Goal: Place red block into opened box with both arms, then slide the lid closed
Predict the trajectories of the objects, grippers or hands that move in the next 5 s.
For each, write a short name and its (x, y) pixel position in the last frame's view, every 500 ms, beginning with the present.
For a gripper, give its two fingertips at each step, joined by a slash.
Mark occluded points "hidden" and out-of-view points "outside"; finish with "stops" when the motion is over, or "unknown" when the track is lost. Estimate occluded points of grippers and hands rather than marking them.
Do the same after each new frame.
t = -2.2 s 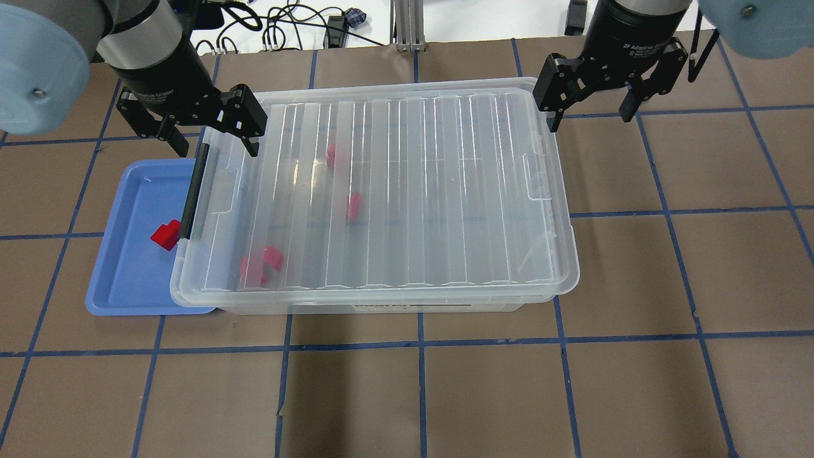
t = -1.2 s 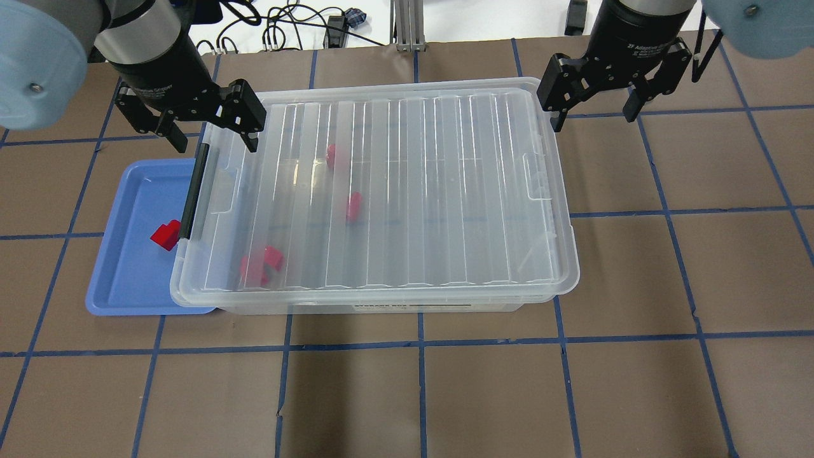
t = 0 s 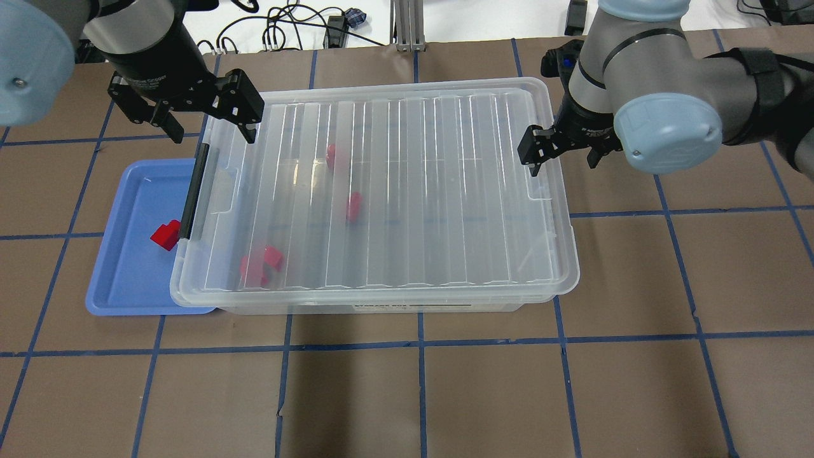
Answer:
clear plastic lid: (376, 191) (400, 190) (423, 190) (451, 189) (483, 187) (500, 186) (507, 186) stops
red block: (167, 234) (167, 234) (167, 234) (167, 234) (167, 234) (167, 234) (167, 234) (150, 214) (125, 183) (181, 166) (240, 177)
robot's left gripper: (185, 139)/(251, 138) (177, 158)/(240, 155) (131, 170)/(187, 162) (113, 175)/(159, 173) (110, 188)/(145, 201) (137, 216)/(170, 232) (153, 231)/(182, 244) (155, 235)/(170, 240) (121, 193)/(137, 196) (176, 161)/(195, 161) (236, 184)/(255, 182)
robot's right gripper: (536, 169)/(589, 162) (556, 172)/(610, 162) (582, 170)/(638, 155) (621, 163)/(679, 148) (650, 157)/(710, 145) (671, 156)/(733, 147) (675, 155)/(737, 146) (632, 122)/(692, 118) (581, 109)/(645, 105) (580, 114)/(647, 111) (580, 118)/(648, 115)

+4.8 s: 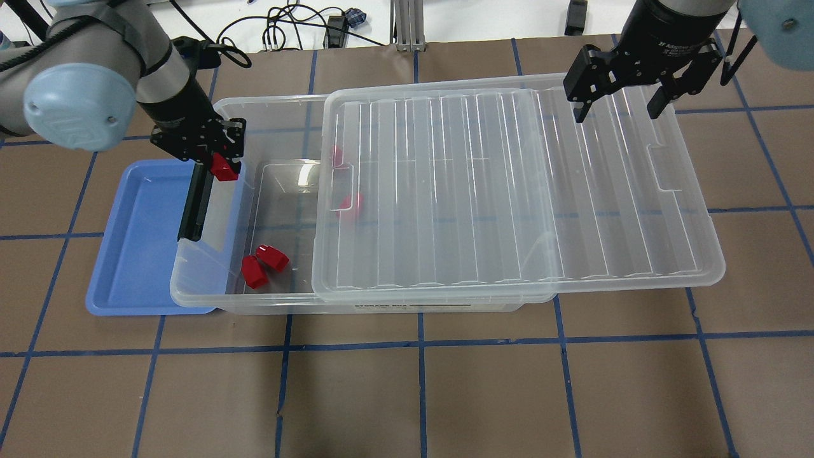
clear plastic lid: (507, 186) (507, 186) (507, 186) (507, 186) (507, 186) (507, 186) (507, 186) (507, 186) (507, 186) (494, 186) (453, 187)
red block: (224, 165) (255, 188) (268, 201) (275, 206) (278, 212) (283, 220) stops
robot's left gripper: (216, 171)/(236, 169) (251, 194)/(269, 190) (265, 206)/(282, 203) (272, 211)/(288, 209) (275, 218)/(291, 215) (273, 217)/(292, 215) (243, 191)/(289, 185) (232, 155)/(286, 152) (202, 131)/(267, 130) (176, 135)/(241, 131) (168, 137)/(234, 135)
robot's right gripper: (580, 116)/(648, 113) (580, 118)/(647, 115) (580, 118)/(647, 114) (584, 115)/(652, 111) (595, 116)/(662, 111) (655, 112)/(725, 108) (754, 114)/outside (771, 137)/outside (722, 175)/(776, 168) (679, 174)/(733, 169) (638, 169)/(692, 164)

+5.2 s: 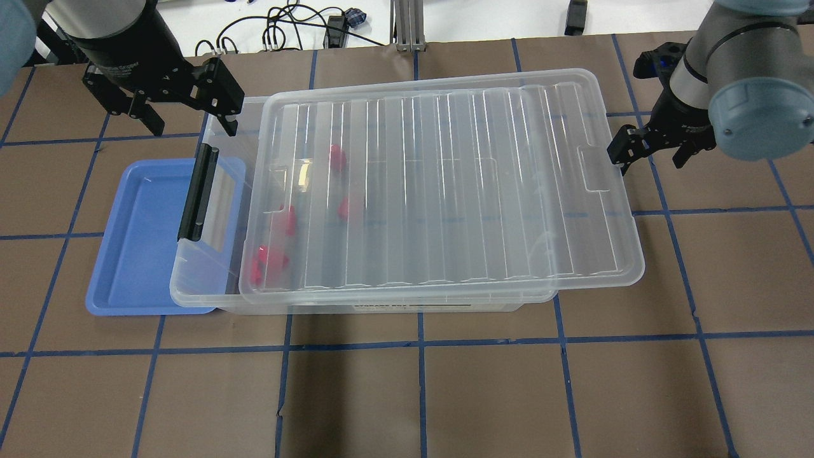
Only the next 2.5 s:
clear plastic lid: (436, 188) (404, 191) (387, 191) (379, 191) stops
robot's left gripper: (165, 132)/(232, 131) (161, 128)/(229, 128) (160, 127)/(228, 127) (151, 127)/(221, 129) (137, 126)/(208, 130) (140, 128)/(211, 131)
robot's right gripper: (623, 169)/(677, 163) (588, 170)/(641, 162) (570, 168)/(624, 161) (573, 147)/(628, 139) (573, 108)/(638, 98) (565, 108)/(633, 100)

